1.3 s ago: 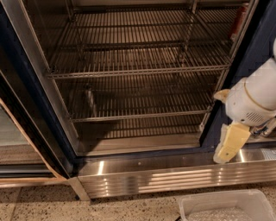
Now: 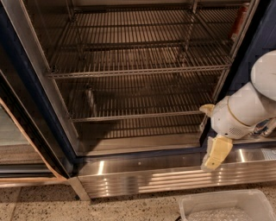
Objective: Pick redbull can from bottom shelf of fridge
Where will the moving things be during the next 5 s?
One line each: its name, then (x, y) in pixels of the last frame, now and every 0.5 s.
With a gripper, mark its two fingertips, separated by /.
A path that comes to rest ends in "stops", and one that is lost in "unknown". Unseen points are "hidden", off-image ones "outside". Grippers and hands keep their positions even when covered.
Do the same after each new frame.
robot gripper: (200, 109)/(205, 169) (198, 114)/(201, 170) (196, 120)/(199, 172) (188, 122)/(193, 171) (183, 124)/(187, 172) (178, 127)/(180, 173) (170, 128)/(169, 172) (166, 126)/(163, 169) (163, 127)/(158, 168) (159, 126)/(153, 167) (152, 119)/(143, 159)

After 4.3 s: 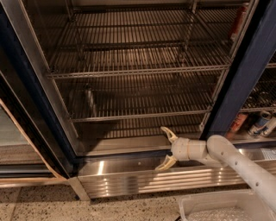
robot gripper: (161, 128)/(156, 169) (154, 122)/(146, 162) (147, 115)/(137, 155) (141, 110)/(132, 148) (136, 109)/(127, 147) (129, 107)/(120, 145) (120, 104)/(112, 142) (121, 104)/(112, 142) (123, 104)/(110, 142) (127, 106)/(110, 142) (129, 106)/(109, 141)

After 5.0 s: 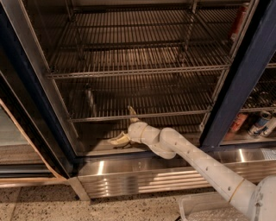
robot gripper: (129, 106)/(109, 141) (127, 103)/(107, 138) (126, 101)/(106, 134) (122, 102)/(102, 134) (118, 100)/(98, 132) (115, 96)/(95, 128) (114, 92)/(93, 124) (117, 91)/(94, 119) (118, 91)/(94, 117) stops

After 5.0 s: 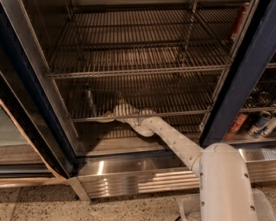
robot gripper: (119, 92)/(94, 119) (119, 92)/(94, 118) (116, 92)/(93, 118) (114, 92)/(90, 116) (112, 92)/(88, 116) (110, 91)/(87, 115) (108, 89)/(85, 113) (107, 88)/(85, 110) (107, 88)/(85, 110) (103, 88)/(85, 108) (99, 87)/(84, 105)

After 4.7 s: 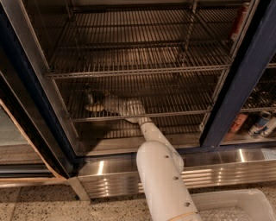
silver Red Bull can: (91, 100) (91, 100) (91, 100) (90, 100) (90, 100) (90, 100) (90, 99) (90, 99) (91, 99) (93, 101) (95, 105)
robot gripper: (102, 88)/(85, 107) (97, 87)/(83, 104) (93, 88)/(82, 101) (88, 90)/(82, 99) (86, 92)/(82, 98) (86, 92)/(82, 98) (86, 92)/(82, 98) (86, 91)/(83, 97) (88, 91)/(84, 97) (90, 91)/(86, 98) (93, 95)/(88, 103)

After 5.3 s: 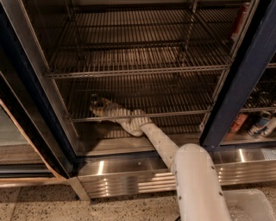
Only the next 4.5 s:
silver Red Bull can: (97, 108) (101, 114) (102, 114) (104, 117) (105, 119) (106, 121) (105, 120) (104, 121) (103, 124) (103, 129)
robot gripper: (95, 98)/(90, 107) (100, 103)/(94, 112) (100, 104)/(94, 113) (102, 106)/(96, 115) (104, 108)/(98, 118) (105, 110)/(99, 120) (103, 110)/(97, 120) (103, 111)/(97, 121) (102, 115)/(95, 125) (101, 119)/(94, 129)

